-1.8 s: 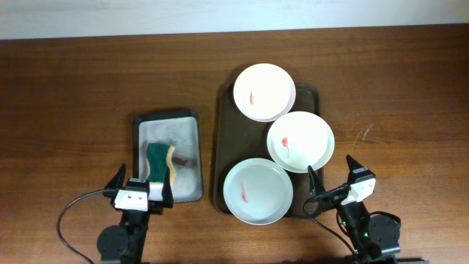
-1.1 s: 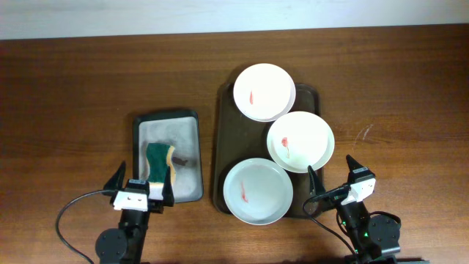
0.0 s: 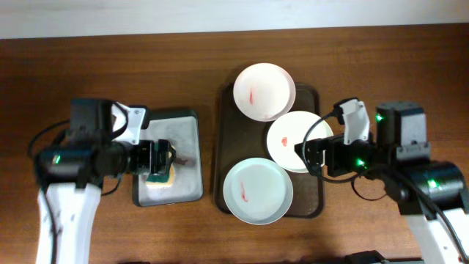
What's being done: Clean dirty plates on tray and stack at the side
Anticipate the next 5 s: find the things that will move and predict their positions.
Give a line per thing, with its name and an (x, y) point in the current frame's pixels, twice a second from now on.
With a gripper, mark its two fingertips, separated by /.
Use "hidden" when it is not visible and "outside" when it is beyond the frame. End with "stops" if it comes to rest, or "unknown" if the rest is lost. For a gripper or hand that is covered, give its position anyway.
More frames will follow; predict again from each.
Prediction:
green and yellow sponge: (160, 164) (162, 166) (161, 155) (198, 148) (216, 145) (231, 158) (234, 166) (254, 153) (268, 150) (262, 150) (255, 151)
pale blue plate: (258, 191) (258, 191) (258, 191) (258, 191) (258, 172) (258, 172) (255, 170) (264, 159) (264, 157) (261, 157) (257, 156)
cream plate: (300, 142) (300, 142) (300, 142) (300, 142) (311, 134) (313, 133) (314, 133) (320, 127) stops
robot's left gripper: (137, 152)/(175, 153) (155, 164)/(166, 162) (162, 151)/(162, 151) (199, 144)/(199, 144) (218, 142)/(218, 142) (263, 163)/(263, 163) (231, 164)/(231, 164) (259, 147)/(259, 147) (273, 142)/(273, 142) (231, 141)/(231, 141) (232, 148)/(232, 148)
robot's right gripper: (296, 148)/(329, 140) (294, 154)/(321, 147) (300, 157)/(324, 154) (286, 195)/(300, 196) (289, 174)/(289, 174) (290, 174)/(290, 174) (287, 172)/(287, 172) (293, 169)/(293, 169) (294, 167)/(294, 167) (288, 172)/(288, 172) (273, 162)/(285, 161)

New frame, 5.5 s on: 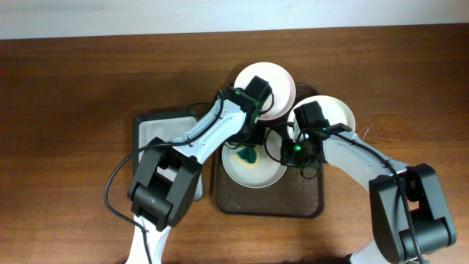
green and yellow sponge: (248, 151) (249, 146) (240, 159) (178, 139) (169, 158) (169, 164) stops
pale blue plate: (254, 156) (256, 156) (255, 162) (262, 158) (276, 152) (274, 141) (275, 136) (275, 132) (274, 132) (299, 136) (397, 122)
robot's left gripper: (250, 143)/(254, 144) (254, 139)/(254, 139) (236, 156)/(236, 156) (183, 127)/(183, 127) (155, 151)/(174, 147) (137, 138)/(175, 132) stops
robot's right gripper: (285, 161)/(285, 161) (288, 164)/(288, 164) (286, 167)/(286, 167) (293, 164)/(293, 164) (320, 149)/(320, 149) (302, 139)/(302, 139) (304, 135)/(304, 135) (304, 135)/(305, 135) (304, 129)/(304, 129) (318, 133)/(319, 133) (433, 151)/(433, 151)

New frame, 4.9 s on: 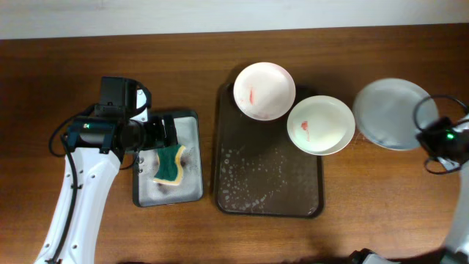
green and yellow sponge: (169, 164) (169, 164) (169, 164) (169, 164) (169, 164) (169, 164) (170, 164) (171, 163) (171, 164) (186, 156) (204, 147)
pale blue plate: (396, 114) (400, 153) stops
cream plate: (321, 125) (321, 125) (321, 125) (313, 137) (274, 161) stops
robot's left gripper: (137, 138)/(175, 131) (137, 138)/(175, 131) (137, 138)/(175, 131) (137, 138)/(175, 131) (137, 138)/(175, 131) (141, 137)/(178, 130) (163, 169)/(173, 167) (160, 152)/(175, 149) (169, 153)/(169, 153) (162, 158)/(174, 155) (168, 163)/(168, 163)
robot's right gripper: (422, 139)/(422, 139) (416, 164)/(424, 177) (343, 118)/(366, 122) (352, 144)/(352, 144) (300, 161)/(300, 161) (299, 154)/(311, 154) (298, 155)/(310, 155) (299, 157)/(311, 157) (299, 157)/(311, 157) (299, 157)/(311, 157) (301, 148)/(311, 148)

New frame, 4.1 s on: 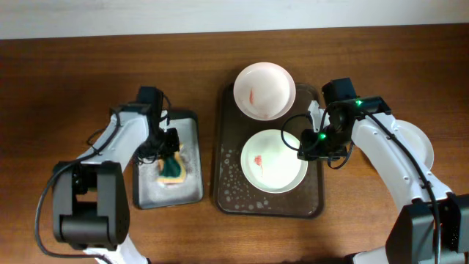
green and yellow sponge: (171, 164) (190, 154) (208, 145) (226, 135) (238, 141) (250, 147) (239, 145) (214, 138) (188, 134) (166, 165) (166, 167)
cream plate: (274, 161) (274, 161) (274, 160) (273, 160) (272, 156) (271, 153) (271, 152) (271, 154) (272, 155) (275, 142) (266, 139)
robot's left gripper: (167, 154)/(171, 154) (165, 163)/(174, 161) (172, 145)/(172, 145) (228, 130)/(228, 130) (277, 155)/(277, 155) (239, 156)/(239, 156) (292, 151)/(292, 151) (245, 143)/(245, 143) (182, 125)/(182, 125) (149, 153)/(179, 145) (143, 151)/(179, 142)
robot's right gripper: (299, 157)/(311, 157) (299, 157)/(311, 157) (302, 152)/(312, 152) (302, 160)/(303, 160) (301, 160)/(301, 160) (295, 161)/(295, 161) (304, 160)/(304, 160) (298, 160)/(298, 160) (303, 159)/(303, 159) (315, 138)/(315, 138) (299, 135)/(299, 135)

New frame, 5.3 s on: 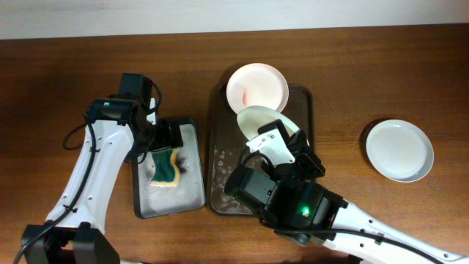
cream plate: (269, 133) (270, 130) (270, 132) (282, 132) (314, 119) (346, 106) (373, 128) (401, 149) stops
pale pink plate: (257, 92) (257, 92) (257, 92) (257, 92) (257, 92) (257, 92) (257, 92) (257, 92) (262, 114) (273, 147) (273, 155)
robot's right gripper: (302, 133)/(302, 133) (302, 133)/(302, 133) (304, 131)/(304, 131) (294, 134)/(294, 134) (294, 133)/(294, 133) (383, 117)/(383, 117) (404, 134)/(417, 153) (278, 91)/(297, 88) (293, 110)/(293, 110) (295, 157)/(307, 162) (301, 146)/(322, 144)

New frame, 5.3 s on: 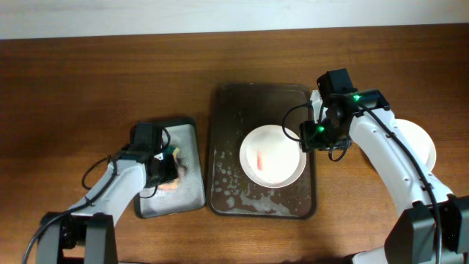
green and yellow sponge: (167, 168) (168, 172) (170, 168) (170, 162) (186, 144) (239, 146) (248, 153) (249, 145) (265, 146) (219, 139) (191, 157)
pale pink plate: (273, 155) (273, 155) (273, 155) (273, 155) (273, 155) (269, 153) (262, 150) (262, 146) (265, 153) (263, 154) (272, 140)
small soapy water tray: (169, 167) (169, 173) (169, 172) (168, 176) stops
robot's left gripper: (160, 175)/(168, 173) (150, 152)/(170, 148) (156, 153)/(169, 150) (169, 165)/(169, 164) (176, 125)/(176, 125) (237, 132)/(237, 132) (256, 153)/(256, 153) (254, 135)/(254, 135) (263, 147)/(263, 147) (224, 126)/(224, 126) (171, 160)/(171, 160)
robot's right gripper: (301, 146)/(322, 144) (301, 147)/(322, 145) (301, 147)/(322, 145) (301, 147)/(322, 145) (297, 148)/(308, 147) (297, 154)/(297, 154) (295, 155)/(295, 155) (294, 155)/(295, 155) (294, 156)/(294, 156) (293, 158)/(293, 158) (296, 154)/(296, 154)

